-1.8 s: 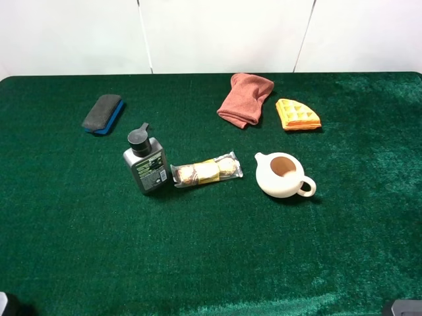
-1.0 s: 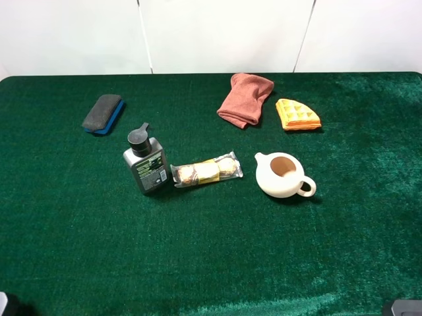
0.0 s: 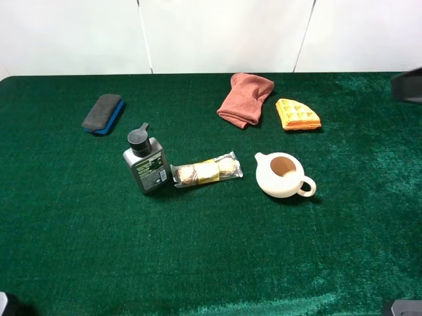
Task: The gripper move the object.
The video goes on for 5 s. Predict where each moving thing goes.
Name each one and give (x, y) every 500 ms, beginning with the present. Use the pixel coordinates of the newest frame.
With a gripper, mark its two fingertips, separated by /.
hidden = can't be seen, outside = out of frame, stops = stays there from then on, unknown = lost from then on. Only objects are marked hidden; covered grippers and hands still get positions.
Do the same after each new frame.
black robot gripper: (392, 93)/(394, 79) (319, 122)/(330, 104) (252, 152)/(270, 129) (222, 180)/(236, 152) (206, 185)/(219, 155) (204, 189)/(214, 157) (202, 190)/(210, 158) (200, 193)/(207, 160) (203, 188)/(207, 165) (205, 181)/(207, 168) (207, 179)/(209, 167)

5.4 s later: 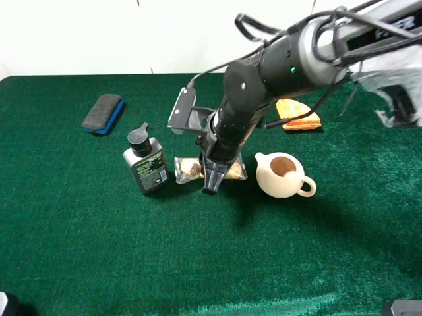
clear pack of gold-wrapped chocolates: (211, 169) (227, 155) (244, 141) (264, 112) (296, 84) (334, 80) (353, 87) (351, 103) (347, 112) (345, 117) (344, 119)
black robot gripper: (210, 178)/(212, 166) (225, 164)/(228, 151) (240, 149)/(244, 137) (259, 118)/(265, 107) (289, 86)/(298, 78) (325, 79)/(335, 73) (345, 88)/(356, 81) (344, 106)/(355, 98) (339, 114)/(354, 106) (329, 115)/(360, 111) (329, 106)/(372, 105)

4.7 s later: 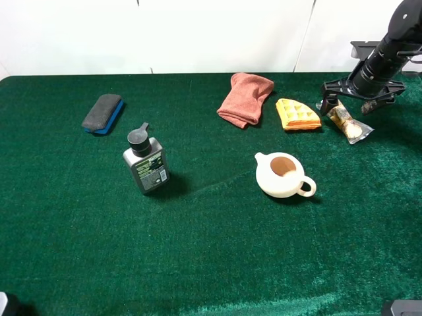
black robot gripper: (323, 115)/(363, 113) (334, 99)/(379, 98) (353, 85)/(406, 87) (370, 70)/(421, 73) (402, 25)/(421, 32) outside outside outside outside outside outside

